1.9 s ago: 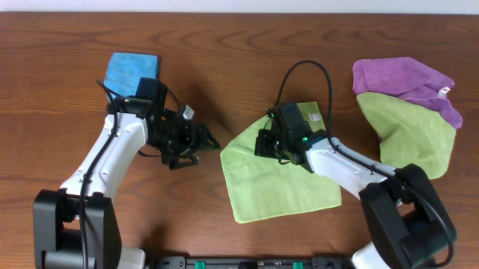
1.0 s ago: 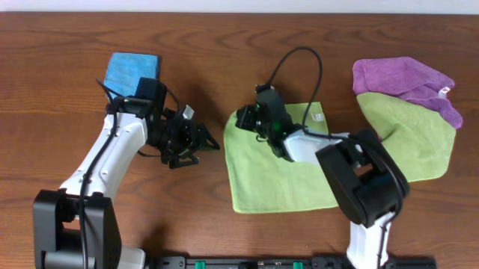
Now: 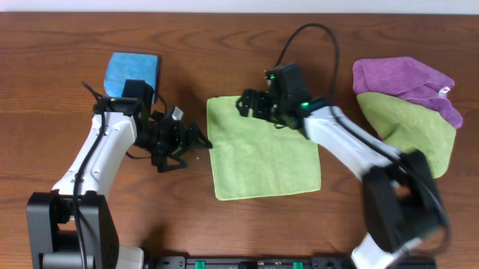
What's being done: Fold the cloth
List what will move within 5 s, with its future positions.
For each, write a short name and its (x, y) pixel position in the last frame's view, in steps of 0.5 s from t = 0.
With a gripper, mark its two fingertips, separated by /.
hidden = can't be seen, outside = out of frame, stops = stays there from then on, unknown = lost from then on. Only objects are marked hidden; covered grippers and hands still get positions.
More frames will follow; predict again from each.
robot's left gripper: (188, 163)/(210, 147) (188, 163)/(210, 147) (200, 187)/(217, 167) (211, 191)/(230, 169) (214, 194)/(234, 172) (216, 194)/(236, 171) (218, 192)/(237, 171) (231, 184)/(231, 184) (223, 187)/(223, 186) stops
robot's right gripper: (238, 105)/(267, 112) (267, 142)/(301, 142) (291, 166)/(322, 171) (293, 168)/(324, 175) (293, 168)/(324, 175) (292, 168)/(322, 175) (291, 169)/(321, 175) (292, 168)/(323, 175) (293, 181)/(323, 190) (295, 181)/(318, 193) (295, 180)/(313, 190)

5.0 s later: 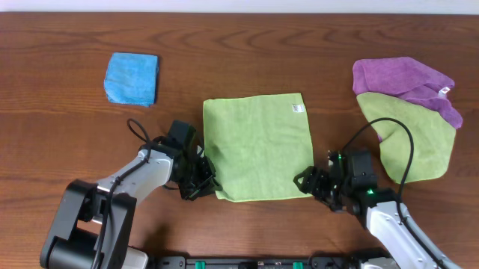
green cloth with white tag: (258, 148) (257, 149) (245, 160) (245, 143) (244, 135) (243, 132) (244, 130) (248, 129) stops
robot's left gripper: (221, 188)/(221, 188) (216, 189)/(217, 189) (204, 197)/(204, 196) (201, 168)/(202, 167) (196, 138)/(197, 138) (197, 127)/(197, 126) (196, 126)/(197, 126) (192, 119)/(192, 119) (196, 117)/(204, 107) (215, 124)/(220, 120) (217, 128)/(218, 126)
robot's right gripper: (295, 180)/(313, 190) (299, 190)/(299, 190) (287, 197)/(287, 197) (289, 161)/(289, 161) (284, 143)/(284, 143) (284, 128)/(284, 128) (284, 124)/(284, 124) (287, 118)/(290, 119) (273, 120)/(303, 126) (288, 128)/(318, 139) (291, 130)/(320, 142)

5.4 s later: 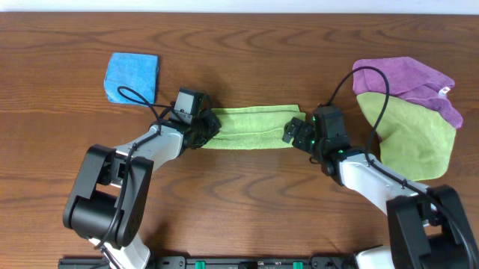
green cloth with white tag: (249, 129) (249, 129) (247, 129) (237, 126) (228, 126) (221, 127) (216, 128) stops
robot's left gripper: (216, 130)/(218, 128) (216, 130)/(218, 129) (216, 130)/(218, 129) (217, 130)/(217, 129) (217, 130)/(217, 130) (201, 126)/(202, 125) (187, 112)/(189, 110) (169, 112)/(172, 108) (167, 141)/(180, 121) (179, 158)/(195, 135) (184, 158)/(200, 135)
robot's right gripper: (286, 125)/(314, 139) (283, 114)/(307, 129) (288, 124)/(288, 124) (274, 115)/(274, 115) (235, 108)/(235, 108) (223, 116)/(223, 116) (212, 115)/(212, 115) (189, 125)/(203, 123) (207, 129)/(239, 125) (252, 165)/(287, 155) (290, 195)/(323, 194)

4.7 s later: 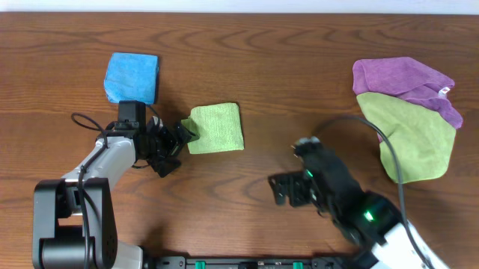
green cloth with white tag: (214, 129) (214, 129) (216, 129) (201, 115) (169, 88) (138, 61) (129, 58) (128, 65) (127, 69) stops
robot's left gripper: (181, 161)/(197, 138) (187, 157)/(203, 134) (197, 148)/(210, 127) (205, 129)/(205, 128) (147, 57)/(147, 57) (126, 52)/(127, 51) (129, 74)/(130, 71) (120, 103)/(134, 78) (109, 114)/(129, 90) (92, 136)/(121, 113) (97, 173)/(129, 152)
robot's right gripper: (270, 179)/(304, 173) (293, 193)/(326, 194) stops

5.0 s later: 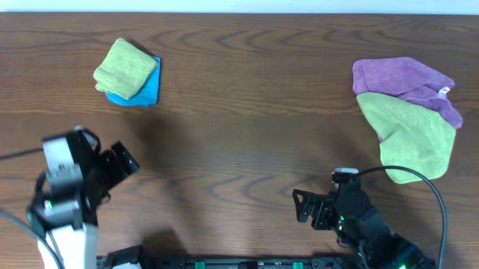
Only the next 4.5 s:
robot's left gripper: (98, 175)/(130, 154) (109, 182)/(142, 170) (123, 186)/(158, 183) (125, 187)/(160, 186) (125, 193)/(160, 191) stops
robot's right gripper: (295, 192)/(328, 194) (295, 192)/(328, 194) (295, 192)/(328, 194) (295, 192)/(328, 194) (295, 192)/(328, 194) (298, 192)/(331, 194) (334, 181)/(373, 183) (338, 186)/(377, 189) stops

